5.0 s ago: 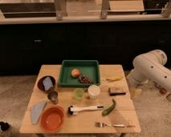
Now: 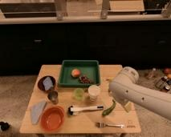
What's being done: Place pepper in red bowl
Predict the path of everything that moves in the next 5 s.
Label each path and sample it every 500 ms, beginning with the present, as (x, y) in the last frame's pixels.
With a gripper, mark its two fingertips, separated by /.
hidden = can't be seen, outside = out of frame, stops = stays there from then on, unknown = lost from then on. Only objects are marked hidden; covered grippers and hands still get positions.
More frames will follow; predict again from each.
robot's right gripper: (127, 111)/(110, 96) (128, 112)/(110, 97) (129, 114)/(111, 99) (130, 115)/(111, 101) (129, 115)/(110, 102) (129, 115)/(110, 103) (129, 116)/(109, 105) (127, 118)/(108, 107) (128, 119)/(108, 108) (127, 120)/(107, 109) (126, 123)/(107, 112)

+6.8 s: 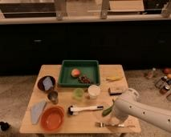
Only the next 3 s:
robot's right gripper: (122, 125)/(109, 117) (124, 121)/(107, 109) (122, 119)/(106, 106) (121, 120)/(106, 106) (121, 120)/(107, 106) (122, 121)/(107, 107) (122, 121)/(108, 108)

